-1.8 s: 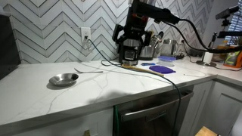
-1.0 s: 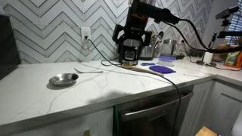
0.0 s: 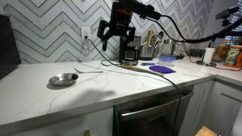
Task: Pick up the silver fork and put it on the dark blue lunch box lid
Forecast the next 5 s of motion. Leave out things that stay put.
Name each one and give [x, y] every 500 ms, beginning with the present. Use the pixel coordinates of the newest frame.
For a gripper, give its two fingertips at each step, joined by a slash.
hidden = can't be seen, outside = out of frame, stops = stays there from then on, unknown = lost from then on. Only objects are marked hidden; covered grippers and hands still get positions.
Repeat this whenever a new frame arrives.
gripper: [123, 50]/[105, 50] [104, 47]/[91, 48] [98, 51]/[91, 55] [97, 57]/[92, 62] [97, 57]/[91, 61] [96, 59]/[94, 64] [94, 62]/[93, 68] [92, 65]/[91, 70] [91, 68]/[90, 72] [89, 70]/[88, 73] [87, 71]/[87, 74]

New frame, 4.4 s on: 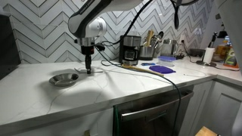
silver fork: [88, 71] [88, 71] [88, 71] [88, 70] [88, 62] [89, 53] [103, 40] [117, 34] [129, 33] [141, 36] [147, 39]
gripper: [89, 70]/[89, 73] [87, 71]/[87, 74] [87, 72]/[86, 73] [87, 72]/[86, 72] [87, 69]/[87, 69] [89, 54]/[89, 55] [103, 40]/[103, 40] [116, 35]/[116, 35] [130, 34]/[130, 34] [140, 38]/[140, 38] [148, 41]/[147, 41]

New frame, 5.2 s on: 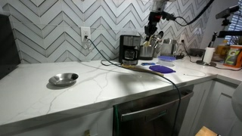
silver fork: [148, 40] [148, 40] [151, 42] [156, 48] [158, 53] [161, 59] [161, 62] [162, 65] [162, 67] stops
gripper: [147, 41]/[147, 41] [147, 41]/[147, 41] [150, 43]/[149, 43] [155, 48]/[155, 48] [158, 54]/[157, 54] [161, 59]/[160, 59] [163, 63]/[162, 63] [162, 66]/[161, 66] [163, 68]/[162, 68] [163, 69]/[162, 69] [164, 63]/[157, 63]

